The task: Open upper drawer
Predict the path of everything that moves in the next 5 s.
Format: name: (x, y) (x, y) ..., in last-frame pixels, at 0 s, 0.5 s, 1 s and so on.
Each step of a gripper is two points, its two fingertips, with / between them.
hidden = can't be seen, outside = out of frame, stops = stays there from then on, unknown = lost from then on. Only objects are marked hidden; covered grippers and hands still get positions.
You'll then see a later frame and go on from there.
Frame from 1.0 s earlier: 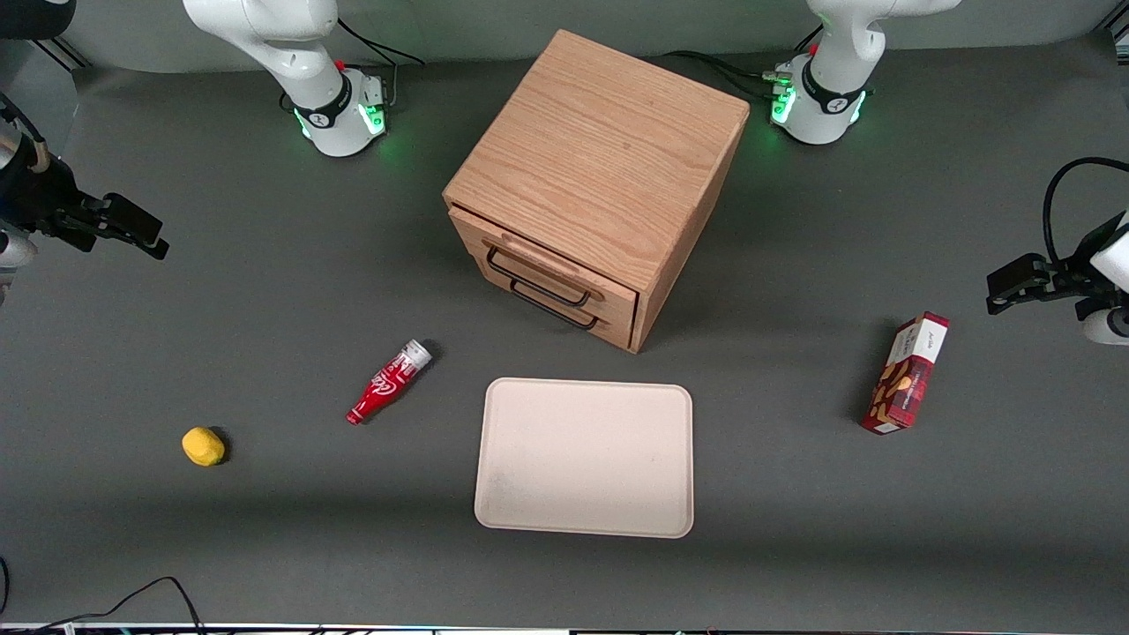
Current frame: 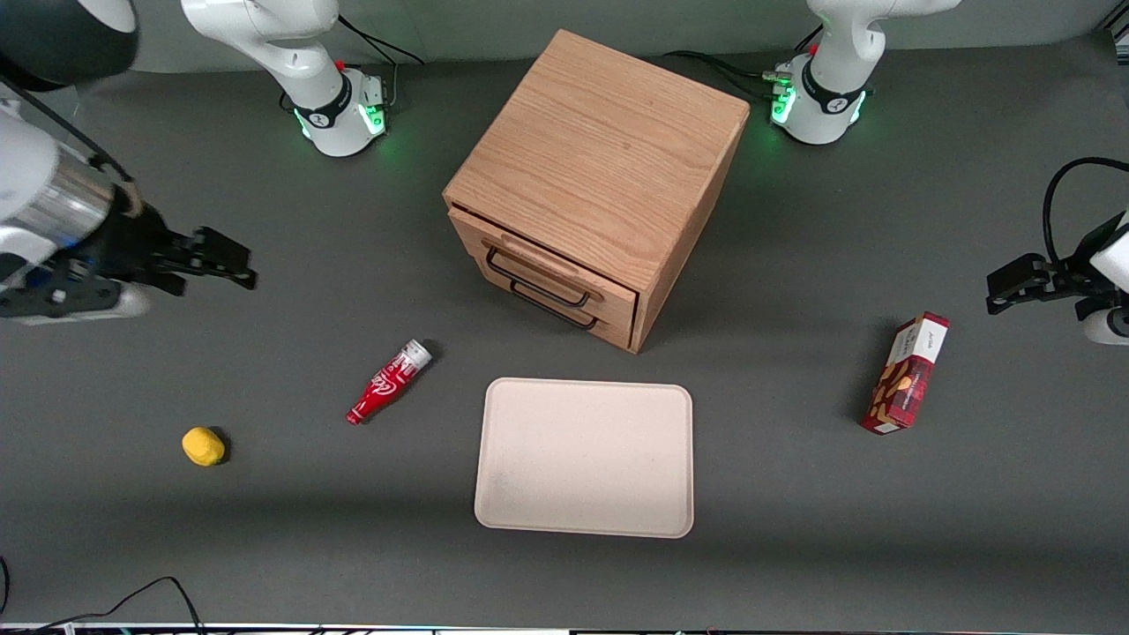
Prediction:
wooden upper drawer with black handle: (587, 192) (587, 192) (587, 192) (587, 192) (587, 192) (577, 210) (557, 247) (535, 282) (515, 316) (506, 330) (506, 330)
left gripper: (254, 284)/(247, 258) (352, 279)/(342, 257) (451, 274)/(436, 256) (536, 271)/(518, 257) (544, 281)/(527, 268) (534, 300)/(516, 288) (505, 328)/(487, 316) (470, 357)/(450, 344) (430, 380)/(408, 367) (407, 395)/(386, 379) (307, 422)/(297, 388)

